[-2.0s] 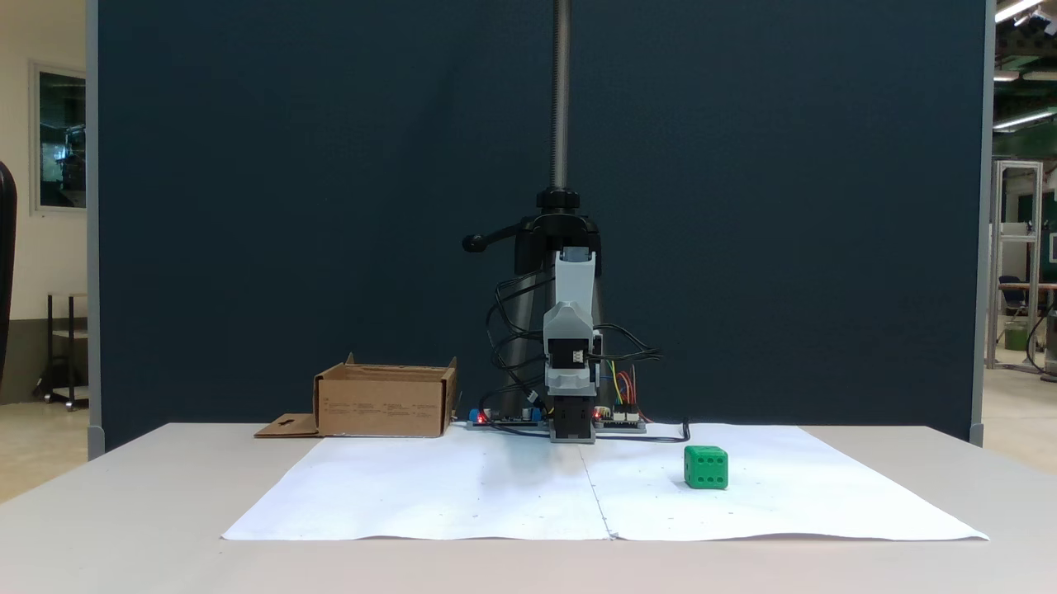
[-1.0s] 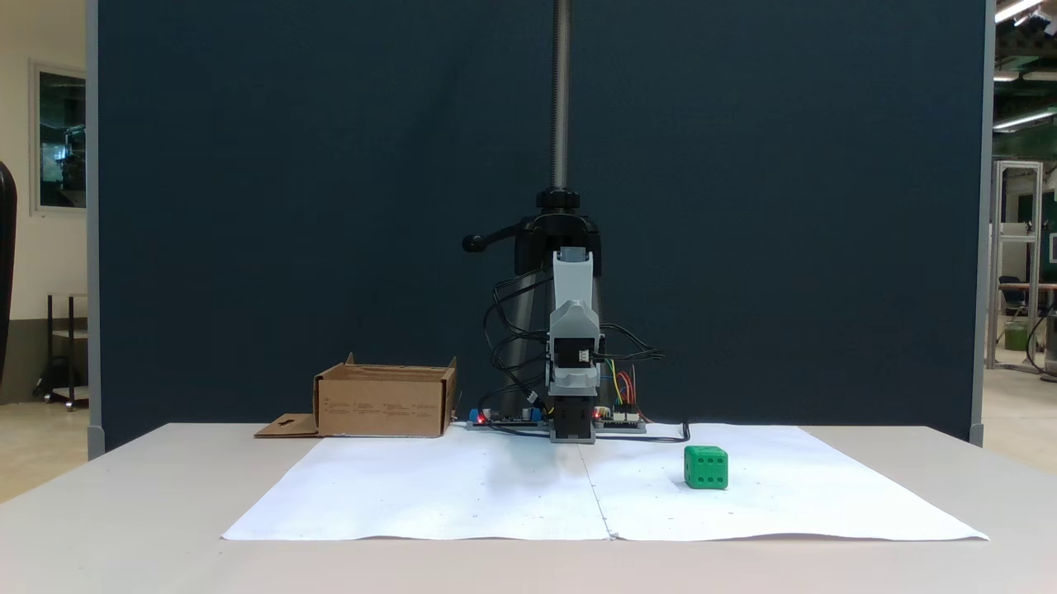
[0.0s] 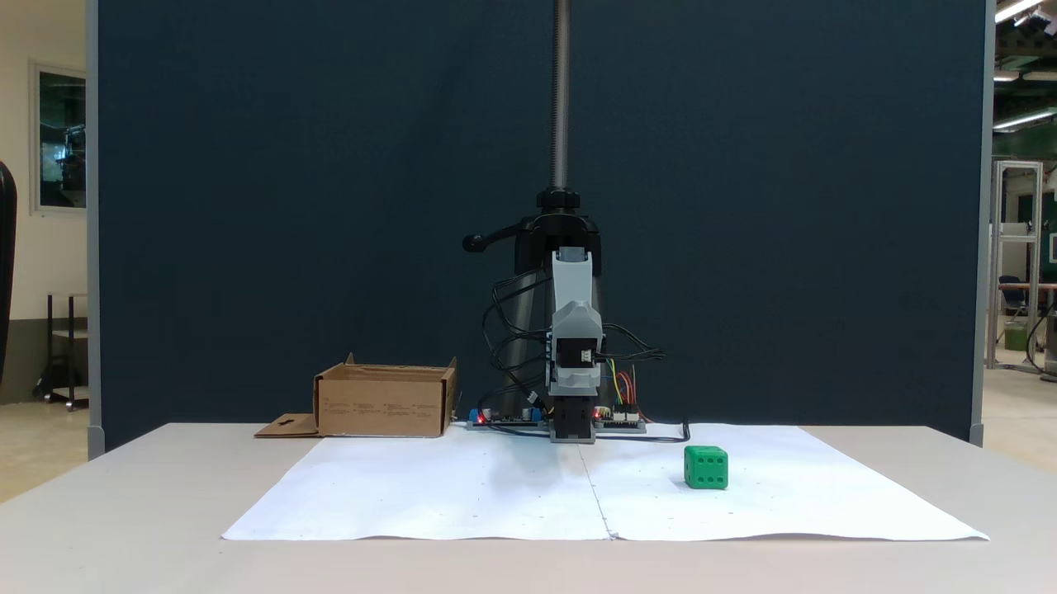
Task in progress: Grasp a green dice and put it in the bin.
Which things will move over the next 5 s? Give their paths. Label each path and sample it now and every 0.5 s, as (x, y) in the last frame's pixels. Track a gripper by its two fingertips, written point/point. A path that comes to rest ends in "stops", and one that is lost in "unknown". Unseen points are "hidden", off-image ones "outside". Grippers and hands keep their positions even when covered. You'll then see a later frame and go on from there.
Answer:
gripper: (582, 293)/(586, 346) (591, 295)/(594, 350) (634, 330)/(629, 372) (640, 369)/(639, 381) (674, 384)/(675, 387) (708, 425)/(700, 419) (727, 447)/(718, 441) (739, 458)/(728, 453) (755, 473)/(741, 466) (752, 489)/(739, 479) (749, 493)/(736, 482)

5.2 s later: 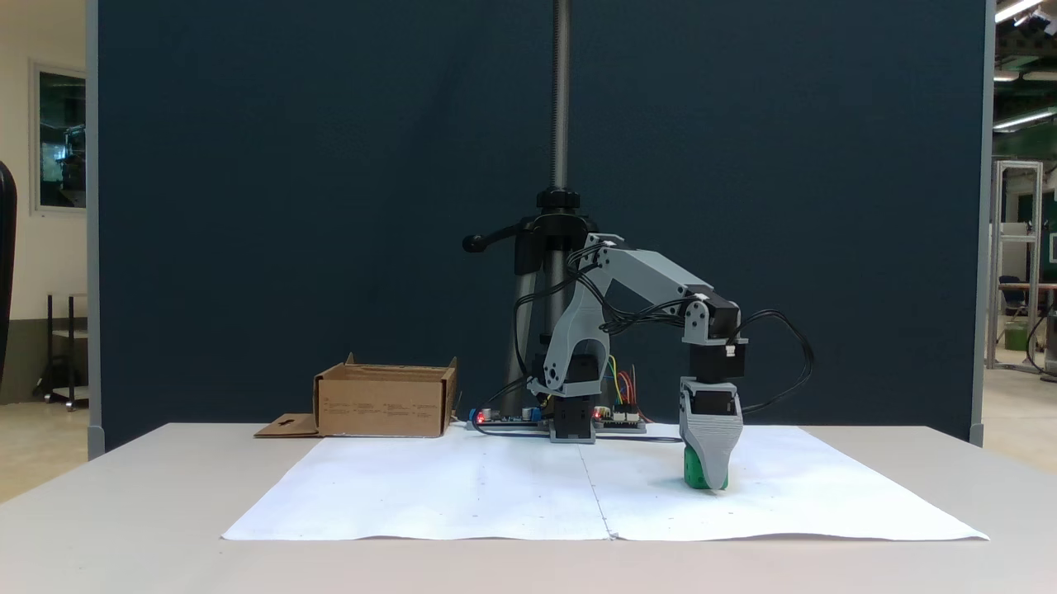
green dice: (705, 467) (705, 467) (705, 467) (705, 467) (664, 436) (576, 382) (479, 358) (395, 329) (376, 336) (377, 358) hidden
gripper: (749, 494)/(736, 483) (746, 495)/(735, 485) (743, 494)/(735, 487) (740, 494)/(734, 488) (686, 461)/(689, 459) (571, 387)/(586, 395) (442, 357)/(460, 371) (349, 311)/(368, 328) (336, 313)/(354, 327) (345, 345)/(364, 356) (333, 335)/(365, 354)

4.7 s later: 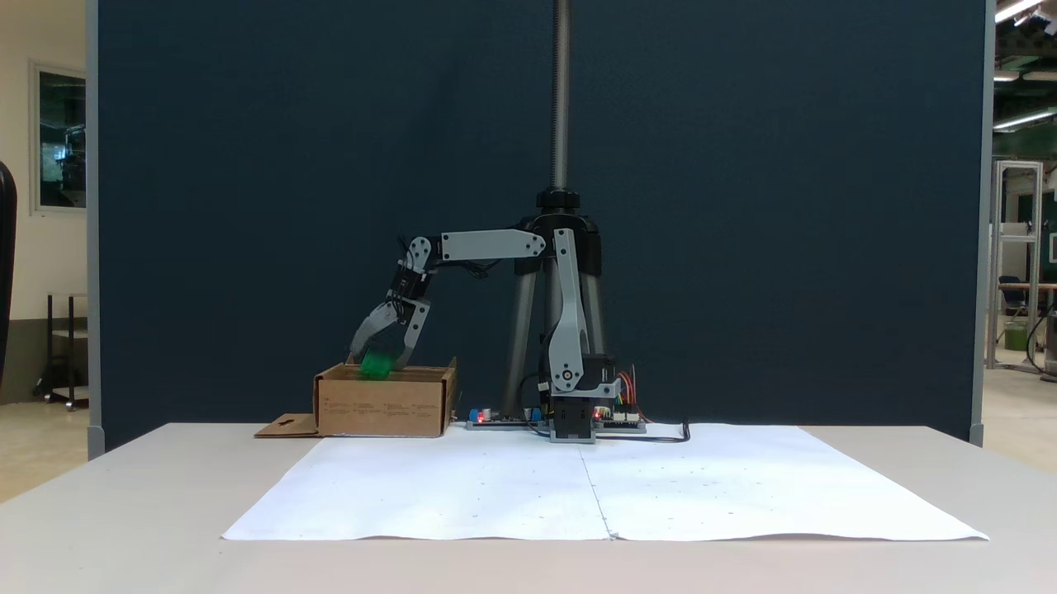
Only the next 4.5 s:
gripper: (337, 339)/(365, 355) (329, 315)/(361, 337) (335, 250)/(363, 286) (451, 263)/(473, 307) (599, 392)/(596, 418) (590, 391)/(589, 429) (590, 378)/(590, 426) (587, 320)/(589, 374) (584, 302)/(586, 359) (583, 295)/(586, 351)

